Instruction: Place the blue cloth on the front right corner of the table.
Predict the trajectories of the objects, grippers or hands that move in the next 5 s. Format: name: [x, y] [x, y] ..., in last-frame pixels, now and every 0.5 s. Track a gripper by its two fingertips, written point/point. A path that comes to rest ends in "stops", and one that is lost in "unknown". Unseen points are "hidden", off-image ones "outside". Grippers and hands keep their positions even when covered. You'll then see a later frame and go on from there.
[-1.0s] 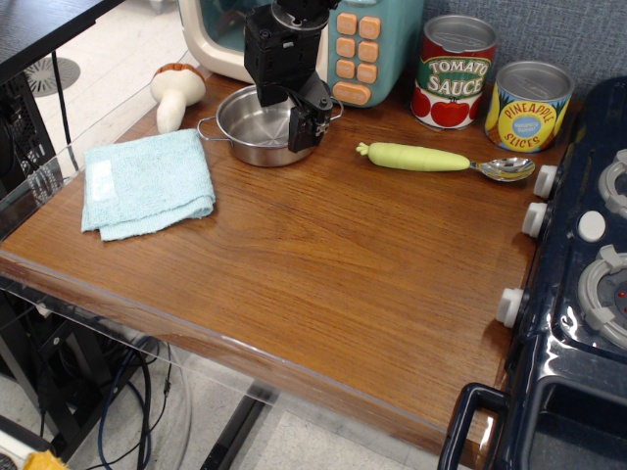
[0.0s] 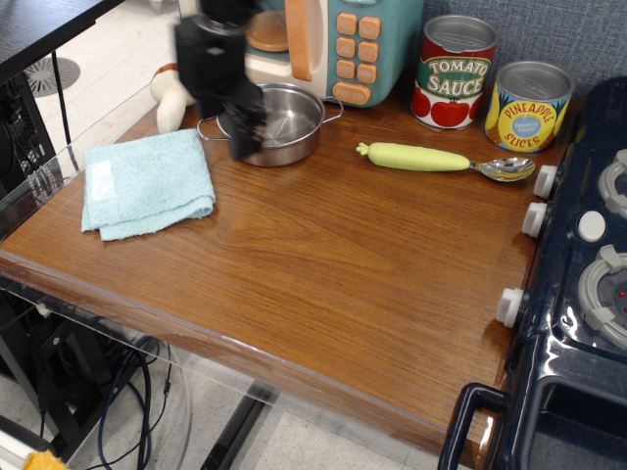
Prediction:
light blue cloth: [148, 183] [148, 183] [148, 183] [149, 183] [180, 202] [253, 248] [313, 291] [343, 331] [355, 344] [355, 336] [355, 335]
black robot gripper: [243, 157]/[206, 117] [179, 166]/[140, 132] [138, 181]/[96, 152] [150, 196]/[108, 172] [181, 216]/[138, 187] [254, 265]/[210, 226] [312, 313]/[271, 266] [337, 356]/[298, 300] [343, 372]/[305, 312] [348, 319]/[309, 262] [335, 286]/[295, 228]

